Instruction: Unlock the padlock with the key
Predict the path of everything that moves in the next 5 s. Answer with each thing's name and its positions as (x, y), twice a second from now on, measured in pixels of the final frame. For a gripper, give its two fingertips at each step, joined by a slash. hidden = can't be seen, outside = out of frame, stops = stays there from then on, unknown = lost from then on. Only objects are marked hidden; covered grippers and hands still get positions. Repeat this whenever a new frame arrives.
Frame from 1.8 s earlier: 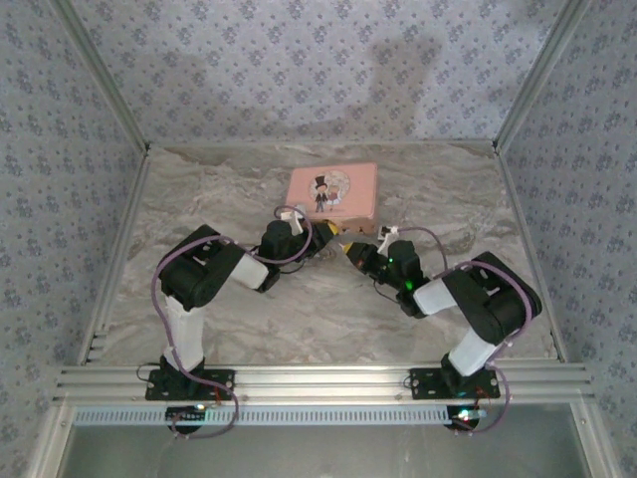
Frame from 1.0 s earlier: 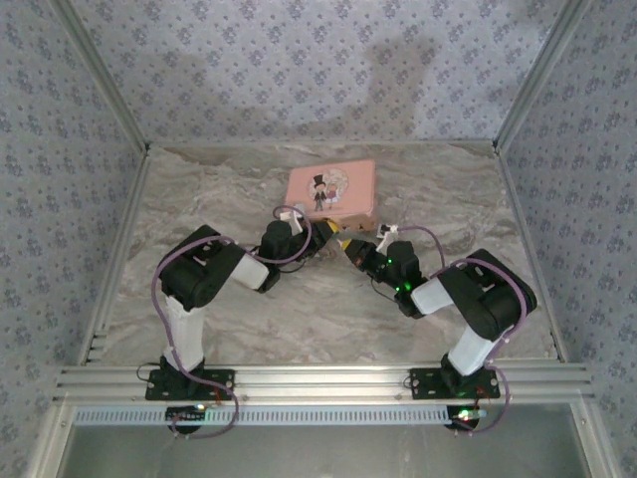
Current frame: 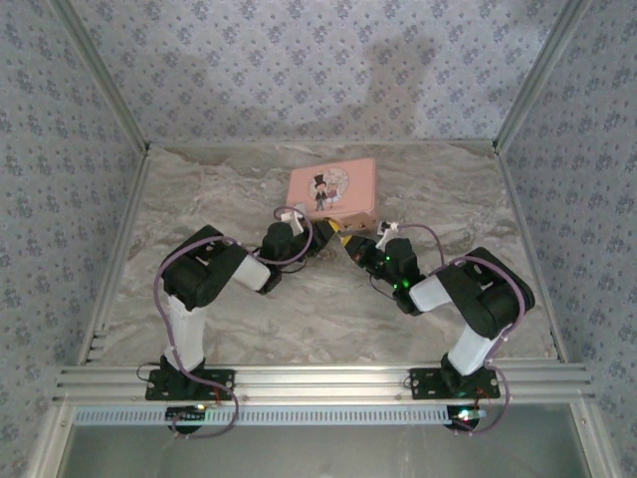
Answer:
pink tin box: (332, 195) (332, 193) (331, 192) (331, 192) (331, 192) (328, 193) (326, 194) (335, 204) (337, 207) stops
robot's left gripper: (336, 228)/(337, 227) (337, 227)/(337, 225) (336, 225)/(337, 224) (336, 225)/(337, 224) (336, 225)/(336, 224) (335, 225)/(336, 224) (333, 226)/(334, 225) (336, 239)/(337, 238) stops
robot's right gripper: (345, 239)/(345, 240) (345, 238)/(345, 238) (345, 236)/(345, 237) (345, 234)/(345, 235) (341, 232)/(341, 233) (339, 232)/(339, 232) (337, 233)/(337, 233) (344, 249)/(347, 254) (358, 261)/(366, 265) (344, 260)/(358, 259) (339, 259)/(352, 255)

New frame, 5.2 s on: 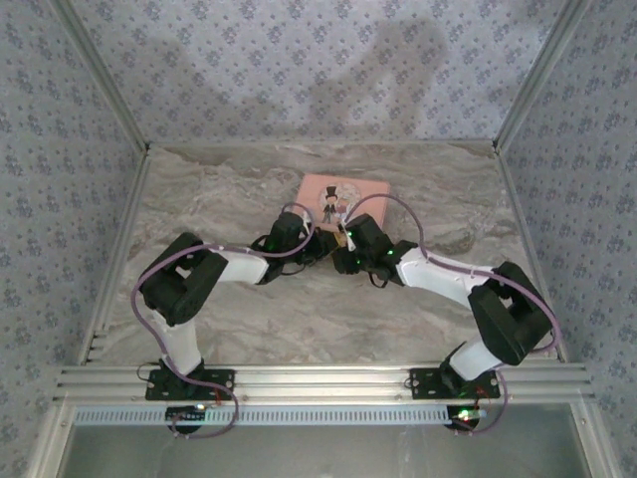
robot's left gripper: (338, 244)/(339, 243) (338, 243)/(340, 242) (337, 243)/(339, 241) (337, 243)/(338, 242) (338, 243)/(339, 242) (338, 243)/(339, 242) (337, 242)/(339, 240) (336, 243)/(338, 241) (330, 253)/(338, 246) (312, 258)/(323, 250) (319, 254)/(332, 248)
robot's right gripper: (338, 258)/(351, 254) (336, 256)/(347, 253) (340, 253)/(340, 253) (338, 255)/(338, 255) (339, 252)/(349, 250) (335, 254)/(346, 250) (339, 252)/(339, 252) (335, 259)/(344, 255) (345, 261)/(355, 259) (351, 254)/(362, 253) (351, 250)/(361, 249)

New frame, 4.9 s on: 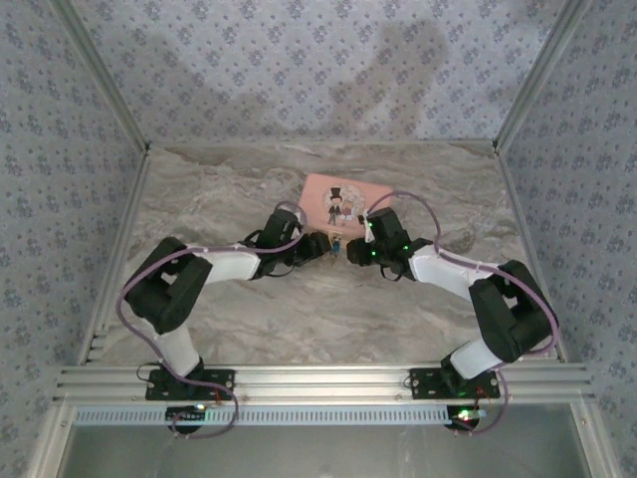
pink tin box: (344, 211) (345, 209) (348, 206) (353, 203) (355, 202) (355, 201) (355, 199) (354, 198) (352, 201) stops
robot's left gripper: (318, 252)/(330, 245) (327, 248)/(341, 244) (341, 242)/(352, 242) (350, 239)/(358, 239) (358, 240)/(367, 240) (362, 235)/(367, 235) (363, 232)/(366, 232) (361, 232)/(362, 232) (353, 238)/(354, 238) stops
robot's right gripper: (351, 250)/(361, 249) (357, 246)/(369, 246) (358, 244)/(369, 244) (361, 252)/(371, 252) (378, 244)/(388, 245) (380, 251)/(390, 253) (381, 253)/(390, 254) (374, 253)/(383, 253) (364, 248)/(373, 245) (354, 244)/(364, 240) (353, 247)/(361, 243)

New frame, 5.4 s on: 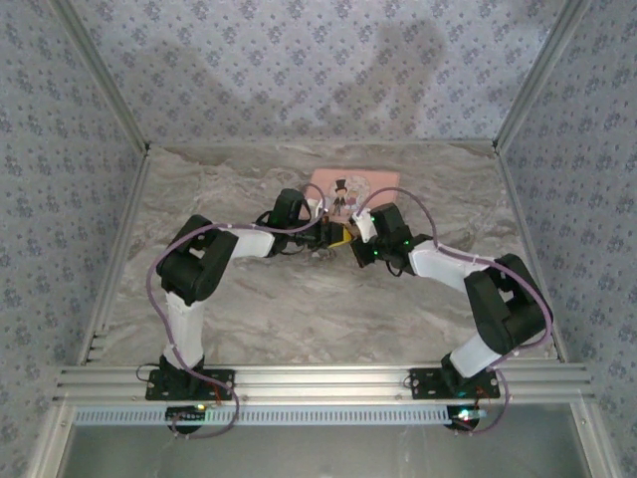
pink tin box: (351, 203) (347, 206) (345, 207) (345, 207) (344, 207) (342, 208) (340, 210) stops
robot's left gripper: (348, 239)/(349, 239) (345, 243)/(346, 243) (343, 246)/(344, 245) (343, 246)/(343, 245) (341, 246)/(342, 245) (339, 248)/(341, 247) (330, 256)/(336, 253) (317, 257)/(326, 253) (312, 256)/(322, 248) (327, 246)/(333, 242) (330, 243)/(331, 242)
robot's right gripper: (354, 246)/(355, 245) (350, 251)/(351, 251) (349, 249)/(356, 245) (346, 255)/(353, 252) (347, 254)/(348, 253) (345, 257)/(345, 257) (338, 261)/(339, 261) (333, 259)/(334, 258) stops

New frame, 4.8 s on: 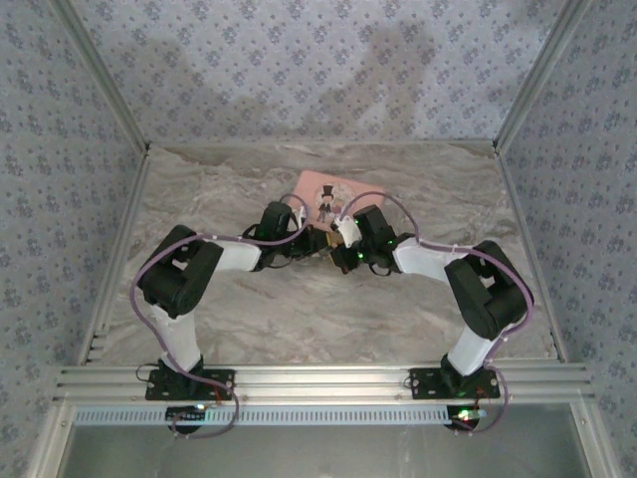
small blue padlock: hidden (331, 244) (331, 244) (330, 244) (330, 244) hidden hidden hidden hidden hidden (317, 239)
robot's left gripper: (329, 243)/(330, 243) (331, 241)/(332, 240) (331, 240)/(332, 239) (331, 239)/(333, 239) (331, 240)/(332, 239) (331, 242)/(332, 241) (331, 243)/(332, 242) (328, 244)/(331, 243) (310, 251)/(318, 246) stops
robot's right gripper: (332, 257)/(332, 257) (337, 268)/(343, 264) (335, 261)/(336, 260) (332, 255)/(333, 255) (331, 256)/(336, 254) (334, 255)/(344, 250) (327, 256)/(338, 251) (330, 256)/(331, 255) (321, 253)/(321, 253) stops

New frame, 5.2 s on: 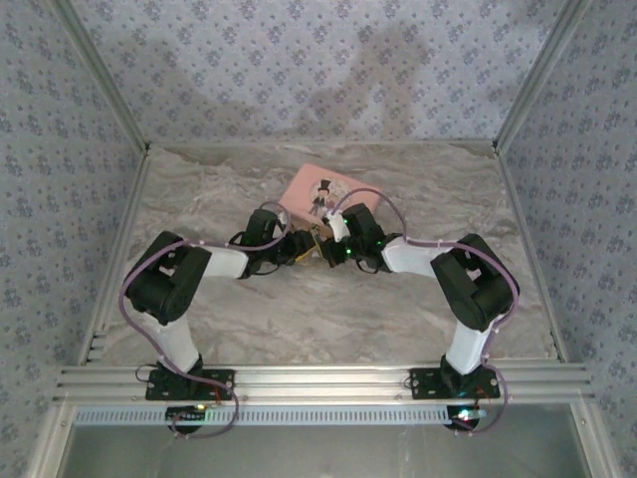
small blue padlock: (317, 239) (315, 239) (314, 239) (313, 239) (317, 242) (316, 240) hidden hidden hidden (323, 237) (329, 235)
robot's left gripper: (308, 250)/(316, 243) (310, 233)/(318, 226) (299, 236)/(308, 229) (266, 204)/(277, 194) (273, 198)/(285, 189) (276, 202)/(287, 193) (281, 201)/(292, 193) (284, 203)/(294, 195) (280, 211)/(291, 203) (290, 235)/(302, 228) (273, 183)/(287, 175)
robot's right gripper: (321, 249)/(322, 249) (322, 261)/(322, 261) (324, 262)/(325, 261) (324, 257)/(325, 256) (319, 263)/(326, 257) (319, 256)/(329, 250) (319, 245)/(321, 243) (318, 240)/(318, 239) (330, 238)/(337, 233) (346, 235)/(355, 231) (355, 209)/(365, 208)

